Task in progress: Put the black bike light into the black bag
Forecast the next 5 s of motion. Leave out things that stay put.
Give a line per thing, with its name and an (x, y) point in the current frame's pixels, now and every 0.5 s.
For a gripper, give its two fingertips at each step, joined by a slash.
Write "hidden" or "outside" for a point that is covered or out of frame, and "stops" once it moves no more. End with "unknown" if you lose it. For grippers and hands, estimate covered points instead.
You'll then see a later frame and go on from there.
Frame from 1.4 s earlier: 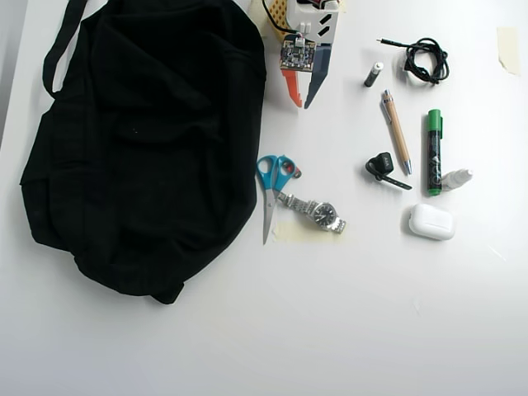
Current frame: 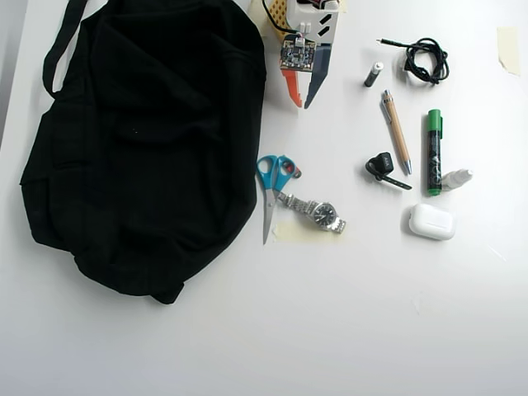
orange and blue gripper: (299, 106)/(306, 107) (299, 106)/(306, 107) (299, 106)/(306, 107) (299, 106)/(306, 107) (299, 106)/(306, 107) (299, 106)/(306, 107) (299, 106)/(306, 107) (299, 106)/(306, 107) (299, 106)/(306, 107) (313, 104)/(323, 104) (334, 128)/(351, 125)

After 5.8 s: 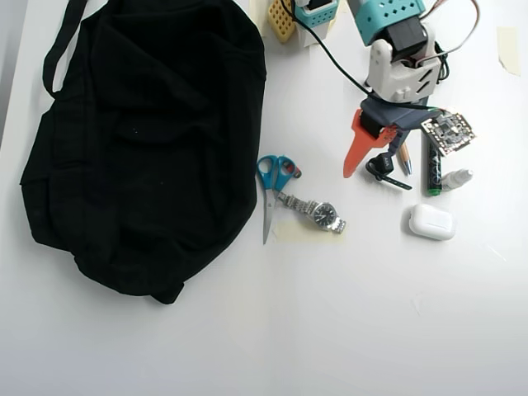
black bike light: (384, 168) (384, 169) (385, 170) (385, 169) (384, 168) (384, 168) (384, 168) (384, 165) (384, 160) (339, 126) (235, 92)
orange and blue gripper: (346, 176)/(388, 158) (346, 168)/(398, 149) (342, 180)/(397, 161) (356, 178)/(403, 160) (351, 176)/(399, 160) (346, 175)/(394, 160) (346, 175)/(392, 161) (356, 170)/(391, 158) (368, 160)/(389, 153) (324, 133)/(345, 131) (225, 94)/(245, 106)

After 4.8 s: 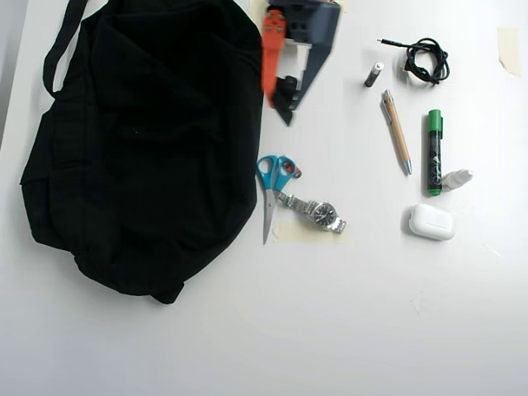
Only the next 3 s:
black bike light: (284, 97) (163, 85) (155, 116) (153, 129) stops
orange and blue gripper: (272, 106)/(293, 109) (154, 76)/(173, 101) (135, 81)/(177, 114) (174, 89)/(213, 117) (251, 101)/(270, 112) (298, 106)/(303, 108) (298, 101)/(303, 103)

